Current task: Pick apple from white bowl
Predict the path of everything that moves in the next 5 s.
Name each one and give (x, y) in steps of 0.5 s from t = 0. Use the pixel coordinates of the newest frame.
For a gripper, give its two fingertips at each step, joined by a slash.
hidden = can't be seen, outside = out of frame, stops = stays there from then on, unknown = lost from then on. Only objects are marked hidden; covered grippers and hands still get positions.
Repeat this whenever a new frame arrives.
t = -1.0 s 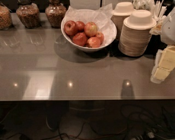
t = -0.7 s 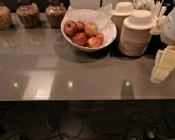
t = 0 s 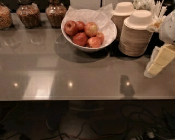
robot gripper: (147, 76)/(147, 29) (132, 62)/(138, 17) (120, 51)/(129, 9) (111, 46)/(118, 7) (106, 43)/(112, 6) (104, 40)/(109, 11) (101, 38)/(105, 14) (98, 38)/(103, 15) (94, 39)/(98, 17) (90, 38)/(94, 17) (88, 37)/(91, 19)

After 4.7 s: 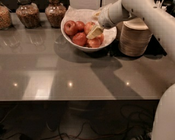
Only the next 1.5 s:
robot gripper: (88, 37)/(92, 17) (87, 37)/(91, 19) stops

